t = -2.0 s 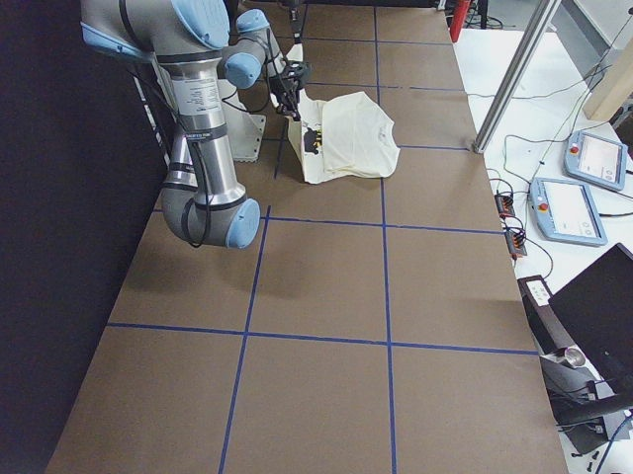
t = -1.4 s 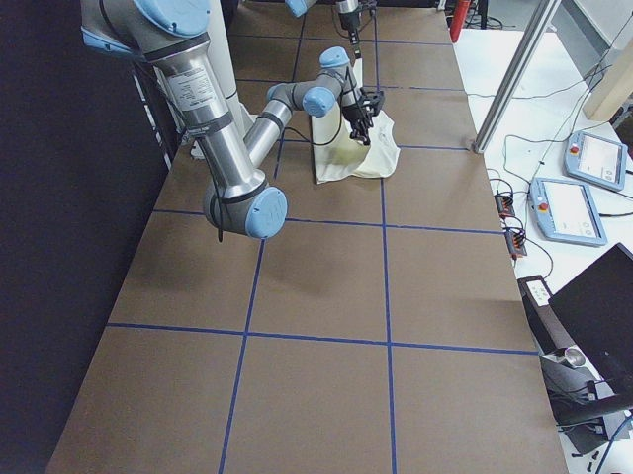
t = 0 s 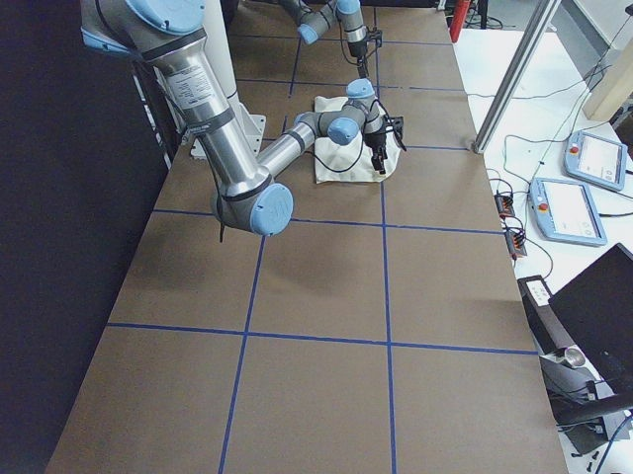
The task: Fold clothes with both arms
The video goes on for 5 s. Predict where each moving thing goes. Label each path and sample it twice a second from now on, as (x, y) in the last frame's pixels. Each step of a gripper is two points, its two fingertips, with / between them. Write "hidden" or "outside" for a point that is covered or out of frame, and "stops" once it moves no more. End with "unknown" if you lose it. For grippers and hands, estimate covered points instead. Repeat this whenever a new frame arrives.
cream shirt: (355, 139) (355, 139) (355, 139) (355, 139) (355, 139) (357, 134) (362, 129) (374, 127) (386, 125) (392, 124) (392, 124)
robot's left gripper: (367, 79)/(367, 86) (339, 79)/(337, 87) (323, 93)/(322, 98) (320, 98)/(319, 103) (319, 102)/(319, 103) (327, 96)/(327, 96) (371, 85)/(371, 85) (416, 94)/(416, 94) (425, 86)/(425, 92) (420, 70)/(417, 81) (418, 69)/(415, 80)
robot's right gripper: (385, 161)/(383, 173) (387, 153)/(387, 171) (387, 153)/(387, 171) (387, 153)/(387, 171) (387, 154)/(387, 172) (387, 154)/(387, 172) (387, 155)/(387, 173) (386, 153)/(385, 172) (380, 151)/(379, 169) (370, 136)/(365, 153) (363, 144)/(359, 154)

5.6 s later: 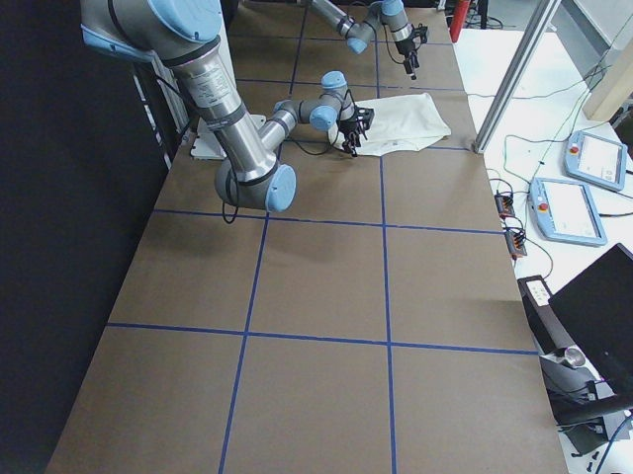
cream shirt: (392, 124) (392, 125) (392, 125) (393, 125) (382, 132) (372, 138) (366, 141) stops
robot's right gripper: (359, 147)/(355, 157) (355, 148)/(352, 156) (354, 151)/(353, 153) (358, 152)/(358, 152) (339, 161)/(339, 161) (320, 161)/(319, 163) (316, 152)/(316, 164) (306, 144)/(312, 157) (304, 145)/(310, 154) (307, 146)/(307, 146) (308, 151)/(308, 152)

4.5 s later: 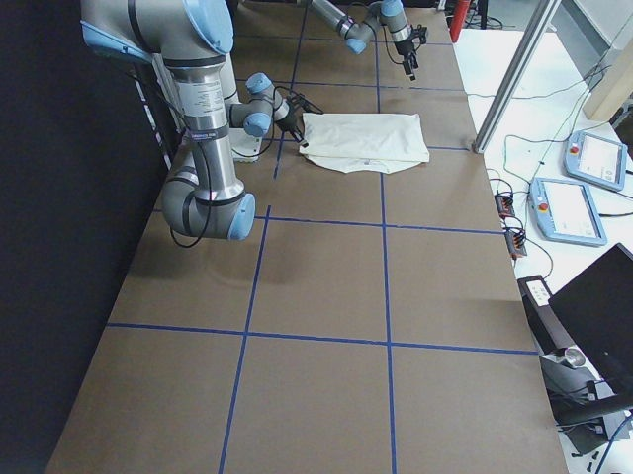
robot's left gripper: (417, 70)/(414, 81) (417, 70)/(414, 81) (416, 70)/(413, 81) (416, 71)/(413, 82) (394, 85)/(393, 93) (344, 95)/(345, 99) (313, 109)/(317, 112) (306, 117)/(310, 119) (303, 119)/(308, 121) (301, 120)/(305, 122) (300, 122)/(302, 123)
robot's right gripper: (307, 146)/(307, 146) (308, 151)/(308, 151) (302, 165)/(303, 165) (306, 151)/(306, 162) (316, 130)/(315, 151) (323, 129)/(320, 150) (331, 131)/(326, 153) stops

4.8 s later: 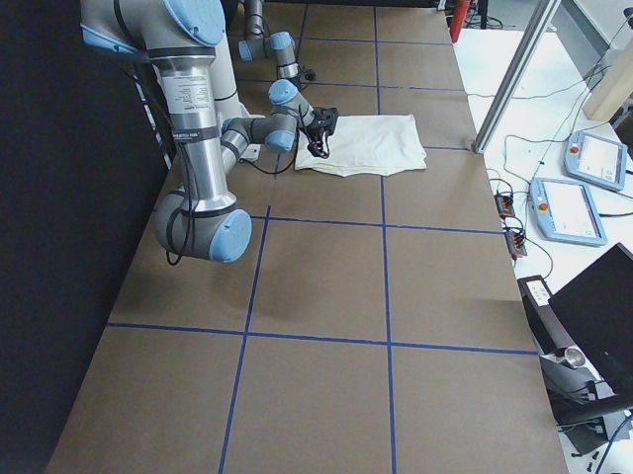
cream shirt: (361, 144) (361, 144) (361, 144) (361, 144) (361, 144) (361, 144) (361, 144) (360, 143) (358, 139) (351, 139) (344, 139)
robot's left gripper: (300, 121)/(303, 123) (301, 122)/(301, 122) (301, 122)/(301, 122) (301, 122)/(301, 122) (301, 121)/(301, 122) (301, 121)/(301, 122) (301, 121)/(301, 121) (301, 121)/(301, 121) (299, 110)/(299, 110) (289, 80)/(289, 80) (298, 78)/(298, 78)
robot's right gripper: (332, 133)/(326, 155) (333, 138)/(326, 159) (335, 149)/(327, 165) (332, 159)/(324, 174) (326, 161)/(319, 175) (324, 161)/(318, 173) (321, 165)/(319, 170) (320, 166)/(320, 166) (320, 156)/(320, 156) (300, 134)/(300, 134) (309, 143)/(309, 143)

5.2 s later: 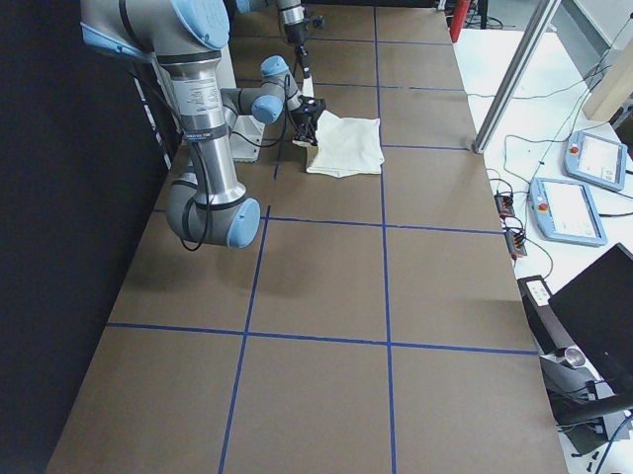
cream shirt: (341, 139) (347, 141) (353, 143) stops
robot's left gripper: (310, 79)/(310, 79) (342, 83)/(342, 83) (360, 98)/(360, 98) (366, 110)/(367, 111) (369, 113)/(370, 114) (377, 98)/(379, 105) (381, 89)/(381, 98) stops
robot's right gripper: (318, 145)/(317, 146) (341, 153)/(340, 153) (353, 164)/(353, 164) (356, 168)/(356, 168) (358, 167)/(356, 170) (360, 141)/(354, 158) (342, 131)/(339, 148) (334, 139)/(330, 154) (339, 141)/(334, 156) (356, 150)/(351, 164) (386, 155)/(381, 168)

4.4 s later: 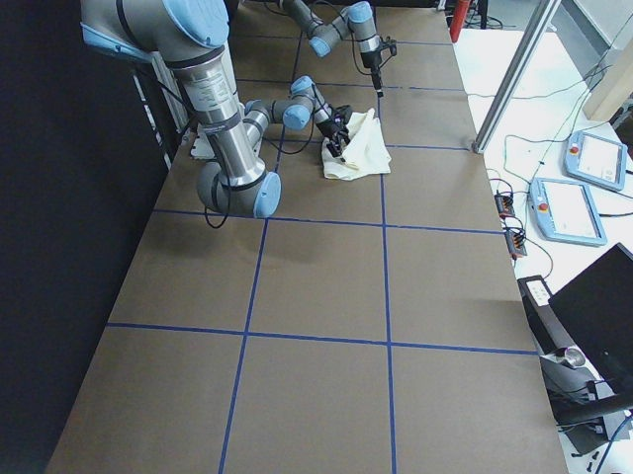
robot's left gripper: (381, 89)/(381, 98) (381, 89)/(381, 97) (381, 88)/(381, 97) (380, 89)/(380, 97) (379, 89)/(380, 98) (378, 90)/(379, 99) (378, 90)/(378, 99) (378, 90)/(378, 99) (370, 96)/(366, 100) (349, 108)/(337, 109) (346, 116)/(331, 116)
robot's right gripper: (350, 147)/(345, 161) (376, 156)/(371, 168) (394, 146)/(391, 160) (378, 143)/(375, 156) (369, 151)/(368, 160) (370, 160)/(370, 161) (384, 168)/(384, 168) (395, 159)/(395, 167) (408, 146)/(413, 162) (412, 149)/(419, 167) (411, 151)/(419, 168)

